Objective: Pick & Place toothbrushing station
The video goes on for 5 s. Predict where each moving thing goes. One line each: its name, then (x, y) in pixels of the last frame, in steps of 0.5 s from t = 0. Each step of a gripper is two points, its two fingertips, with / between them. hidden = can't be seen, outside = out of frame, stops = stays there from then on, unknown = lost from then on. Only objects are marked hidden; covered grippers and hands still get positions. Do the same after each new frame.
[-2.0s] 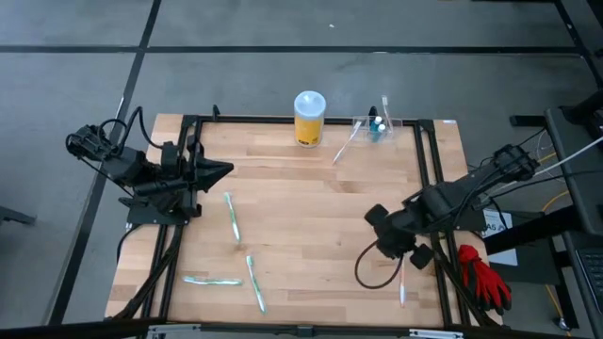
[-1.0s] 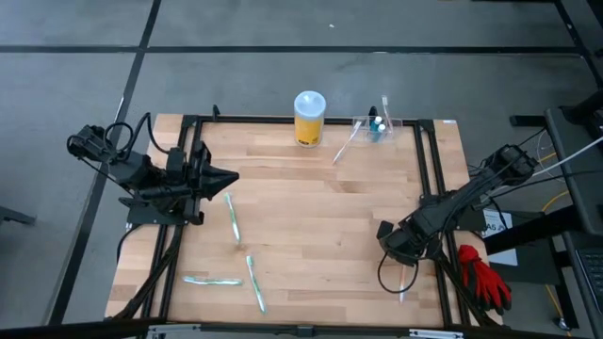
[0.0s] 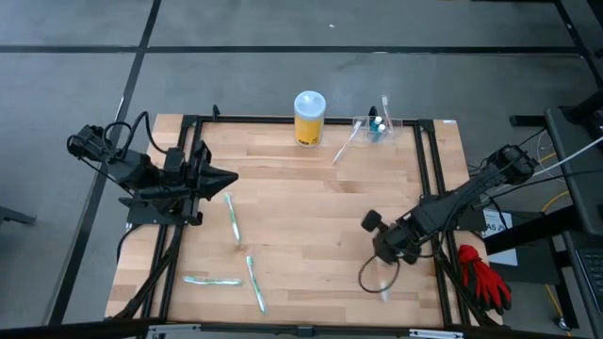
pink and white wrapped toothbrush: (382, 271) (339, 206) (318, 165) (352, 130) (391, 85) (393, 91) (392, 110) (389, 112) (386, 118) stops
robot's right gripper: (378, 243)/(378, 243) (349, 162)/(349, 161) (323, 178)/(323, 178) (359, 99)/(359, 99) (407, 48)/(407, 48) (396, 72)/(396, 72) (401, 90)/(401, 90) (396, 91)/(396, 91) (387, 98)/(387, 98) (394, 103)/(392, 104) (399, 100)/(391, 105)

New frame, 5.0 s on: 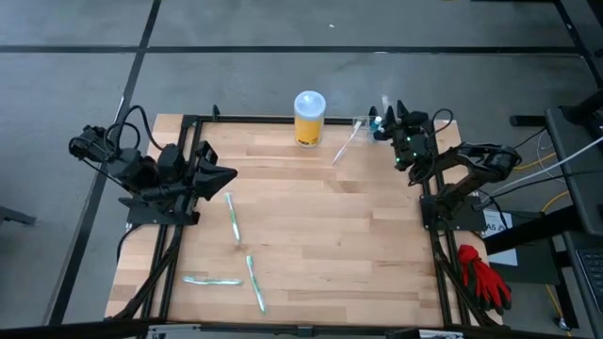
robot's left gripper: (236, 173)/(236, 173) (237, 174)/(237, 174) (237, 172)/(237, 172) (236, 176)/(236, 176) (222, 181)/(222, 182) (222, 188)/(222, 189) (228, 198)/(228, 199) (215, 197)/(215, 198) (212, 195)/(212, 196) stops
robot's right gripper: (399, 100)/(391, 105) (406, 104)/(396, 109) (358, 131)/(355, 126) (365, 111)/(371, 110) (362, 124)/(364, 124) (366, 123)/(369, 123) (358, 121)/(367, 122) (355, 120)/(364, 122) stops

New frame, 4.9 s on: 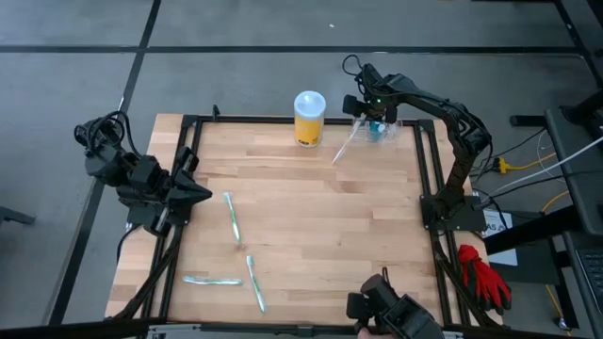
pink and white wrapped toothbrush: (346, 143) (346, 143) (345, 144) (344, 146) (344, 146) (344, 146) (344, 146) (344, 147) (353, 137) (372, 121) (384, 119)
robot's left gripper: (211, 195)/(211, 195) (209, 191)/(208, 191) (208, 191)/(208, 191) (207, 190)/(207, 190) (207, 190)/(207, 190) (207, 190)/(207, 190) (207, 189)/(207, 190) (205, 187)/(205, 188) (204, 185)/(203, 186) (205, 181)/(205, 182) (206, 172)/(206, 173)
robot's right gripper: (356, 117)/(365, 119) (356, 117)/(365, 119) (356, 118)/(362, 119) (357, 124)/(363, 125) (355, 122)/(364, 124) (355, 125)/(364, 127) (353, 123)/(362, 125) (355, 125)/(359, 125) (355, 124)/(355, 124) (363, 112)/(363, 112) (398, 102)/(398, 102)

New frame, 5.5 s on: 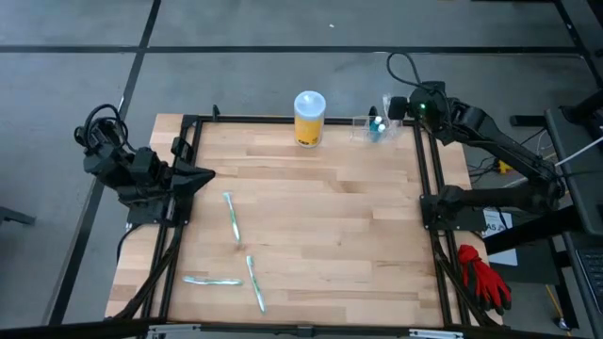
robot's left gripper: (214, 173)/(214, 174) (216, 169)/(216, 169) (222, 171)/(222, 171) (220, 158)/(220, 159) (209, 134)/(209, 135) (234, 169)/(234, 170) (245, 160)/(246, 160) (235, 226)/(235, 227) (246, 247)/(244, 253) (249, 247)/(246, 255) (251, 250)/(247, 258)
robot's right gripper: (411, 98)/(411, 98) (406, 101)/(406, 101) (402, 110)/(402, 111) (400, 103)/(407, 104) (389, 131)/(391, 128) (401, 130)/(398, 126) (406, 135)/(401, 129) (410, 144)/(403, 138) stops

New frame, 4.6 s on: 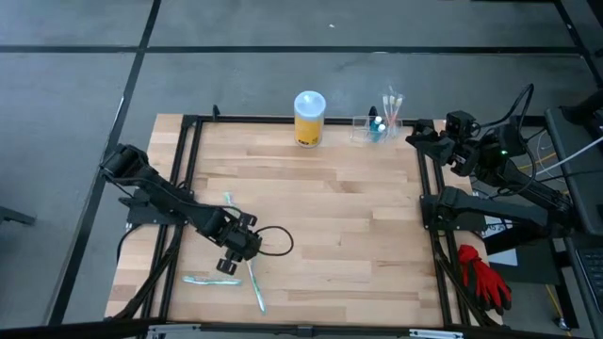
green and white wrapped toothbrush: (256, 284) (256, 285) (257, 285) (258, 286) (258, 286) (258, 287) (259, 285) (269, 263) (293, 214) (316, 164) (329, 155)
robot's left gripper: (249, 247)/(246, 255) (252, 251)/(249, 259) (246, 256)/(246, 264) (260, 252)/(264, 257) (257, 250)/(262, 255) (256, 252)/(260, 256) (258, 254)/(261, 257) (286, 240)/(286, 240) (307, 202)/(307, 202) (321, 146)/(321, 146) (338, 137)/(338, 138)
robot's right gripper: (414, 144)/(406, 139) (414, 144)/(406, 138) (414, 144)/(406, 138) (414, 143)/(406, 139) (414, 143)/(406, 139) (414, 143)/(406, 139) (414, 143)/(406, 139) (418, 142)/(409, 137) (402, 155)/(394, 148) (383, 154)/(378, 144) (345, 148)/(344, 137)

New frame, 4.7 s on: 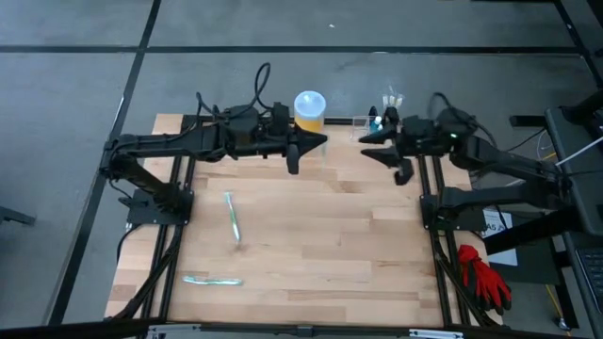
green and white wrapped toothbrush: (324, 153) (332, 156) (337, 161) (341, 162) (340, 158) (337, 154) (338, 154) (340, 154) (346, 138) (364, 107) (364, 106)
robot's left gripper: (326, 139)/(326, 139) (339, 136)/(339, 136) (338, 138)/(338, 138) (339, 135)/(339, 135) (349, 143)/(349, 143) (343, 136)/(343, 136) (343, 136)/(343, 136) (342, 137)/(342, 137) (291, 117)/(291, 123) (274, 165)/(275, 167) (273, 177)/(273, 177)
robot's right gripper: (361, 152)/(359, 141) (341, 148)/(340, 138) (343, 152)/(340, 142) (336, 153)/(331, 140) (330, 150)/(326, 138) (329, 152)/(325, 141) (328, 150)/(326, 142) (328, 148)/(328, 147) (335, 132)/(334, 131) (359, 91)/(359, 91) (361, 93)/(361, 93)

